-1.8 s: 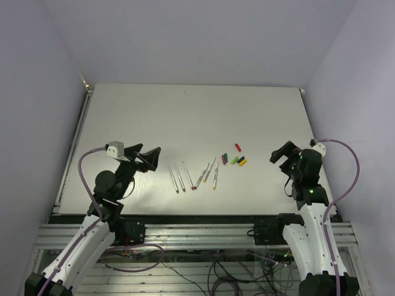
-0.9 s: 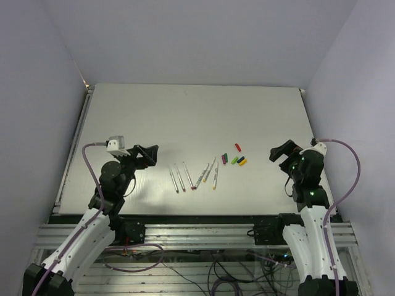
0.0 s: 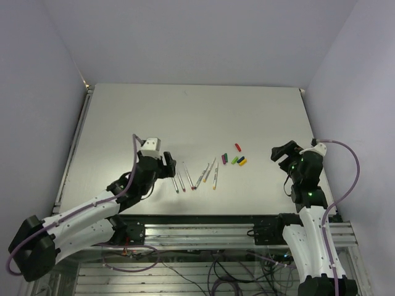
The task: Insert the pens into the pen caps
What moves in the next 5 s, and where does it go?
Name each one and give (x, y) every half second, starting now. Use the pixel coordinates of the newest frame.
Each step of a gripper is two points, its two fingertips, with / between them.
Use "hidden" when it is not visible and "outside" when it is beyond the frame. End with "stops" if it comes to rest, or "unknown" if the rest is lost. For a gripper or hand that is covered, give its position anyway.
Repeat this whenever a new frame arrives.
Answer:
white pen with green end: (173, 179) (173, 179) (173, 179) (173, 179) (173, 179) (171, 179) (167, 179) (162, 179) stops
robot's left gripper: (159, 159)/(174, 160) (158, 165)/(170, 165) (165, 176)/(176, 177) (167, 177)/(177, 178) (166, 179)/(176, 180) (163, 180)/(174, 182) (159, 184)/(168, 185) (156, 180)/(163, 180) (158, 180)/(163, 180) stops
robot's right gripper: (274, 148)/(288, 158) (276, 152)/(285, 157) (275, 153)/(283, 159) (273, 155)/(281, 160) (271, 156)/(280, 161) stops

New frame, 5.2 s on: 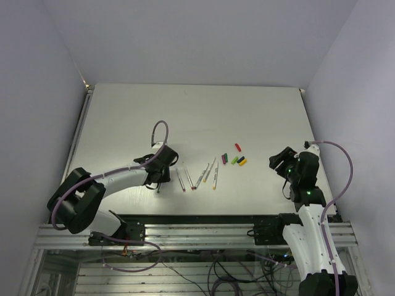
white pen with green end: (162, 179) (164, 180) (162, 180) (165, 181) (165, 183) (166, 175) (176, 158) (183, 155) (185, 158) stops
robot's left gripper: (159, 179)/(165, 179) (159, 181)/(166, 181) (160, 182)/(165, 182) (166, 183)/(166, 183) (164, 186)/(164, 186) (165, 174)/(165, 174) (176, 157)/(176, 157) (183, 157)/(183, 157) (186, 159)/(186, 159) stops
robot's right gripper: (271, 158)/(281, 163) (271, 157)/(281, 163) (271, 156)/(280, 161) (271, 155)/(280, 161) (267, 158)/(274, 162) (248, 153)/(255, 154) (232, 151)/(235, 151) (228, 153)/(232, 153) (225, 152)/(229, 152) (225, 153)/(229, 153) (224, 155)/(229, 155)

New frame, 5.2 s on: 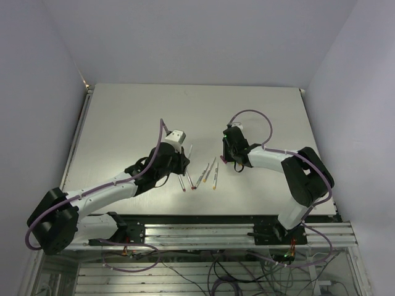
white pen with green end: (188, 160) (189, 160) (194, 159) (209, 162) (220, 162) (224, 159) stops
dark green pen cap: hidden hidden hidden (238, 129) (236, 129) (234, 131) (234, 132) (233, 133) (232, 133) stops
robot's left gripper: (189, 161)/(189, 161) (189, 161)/(189, 161) (193, 161)/(193, 161) (212, 168)/(212, 168) (222, 165)/(222, 165) (225, 161)/(225, 161) stops
robot's right gripper: (224, 156)/(229, 156) (226, 155)/(227, 155) (229, 136)/(231, 136) (239, 130)/(240, 130) (238, 127)/(239, 127) (235, 129)/(236, 129) (235, 130)/(236, 130) (234, 131)/(234, 131) stops

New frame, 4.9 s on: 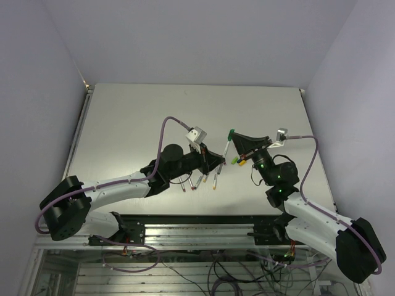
white pen with green end: (224, 157) (222, 157) (219, 157) (214, 154) (212, 153) (205, 149) (194, 139) (188, 129) stops
dark green pen cap: (231, 135) (228, 137) (222, 139) (218, 138) (216, 138) (208, 134) (195, 124) (188, 113) hidden hidden hidden
robot's left gripper: (224, 159)/(224, 159) (224, 158)/(224, 158) (219, 156)/(219, 156) (215, 154)/(215, 154) (212, 153)/(212, 153) (208, 150)/(208, 150) (193, 139)/(193, 139) (189, 128)/(189, 128) (190, 129)/(190, 129) (186, 130)/(189, 130) (182, 129)/(191, 129)
robot's right gripper: (232, 133)/(233, 132) (230, 135)/(230, 135) (223, 138)/(223, 138) (219, 138)/(219, 137) (216, 137)/(217, 137) (216, 133)/(219, 132) (233, 128)/(245, 128) (239, 129)/(251, 130) (235, 133)/(246, 134) (234, 136)/(245, 136) (233, 135)/(249, 136)

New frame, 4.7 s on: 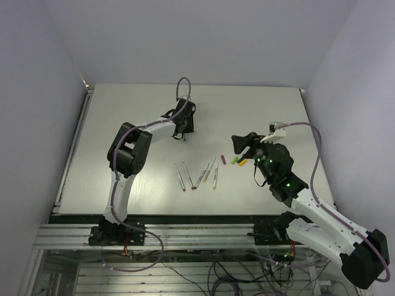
white pen with magenta end: (180, 178) (180, 178) (180, 178) (180, 178) (180, 178) (180, 177) (179, 177) (179, 176) (177, 172) (181, 159) (186, 155)
robot's left gripper: (184, 129)/(191, 129) (178, 128)/(188, 128) (170, 129)/(181, 129) (176, 168)/(186, 170) (177, 176)/(186, 177) (175, 179)/(183, 180) (176, 179)/(180, 179) (178, 179)/(178, 179) (175, 175)/(175, 175) (181, 159)/(181, 159) (185, 159)/(185, 159)
robot's right gripper: (233, 136)/(246, 137) (233, 134)/(249, 136) (242, 132)/(254, 135) (246, 136)/(258, 140) (246, 141)/(257, 145) (245, 143)/(255, 146) (245, 143)/(255, 146) (245, 144)/(255, 147) (241, 145)/(248, 147) (226, 147)/(233, 147) (221, 155)/(228, 154)

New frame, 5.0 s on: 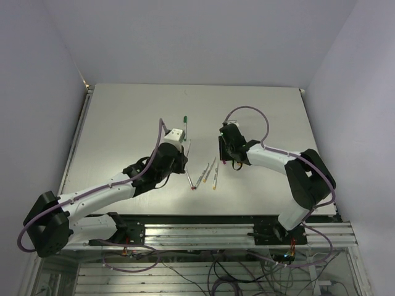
white pen with magenta end: (187, 155) (189, 152) (189, 153) (192, 152) (201, 149) (209, 149) (212, 148) (212, 148) (212, 149) (211, 150) (210, 152)
magenta pen cap: (223, 160) (223, 160) (223, 160) hidden hidden (225, 125) (221, 125) (220, 126) (219, 128) (213, 132) (210, 135)
robot's left gripper: (186, 158)/(186, 158) (188, 156)/(188, 156) (187, 157)/(187, 157) (189, 157)/(189, 157) (203, 152)/(203, 152) (208, 152)/(208, 152) stops
robot's right gripper: (221, 155)/(227, 155) (221, 158)/(227, 157) (223, 157)/(224, 157) (224, 137)/(225, 137) (226, 127)/(227, 127) (226, 121)/(226, 121) (222, 121)/(222, 121) (221, 121)/(222, 121) (220, 124)/(220, 124) (212, 130)/(212, 129) (209, 132)/(209, 132)

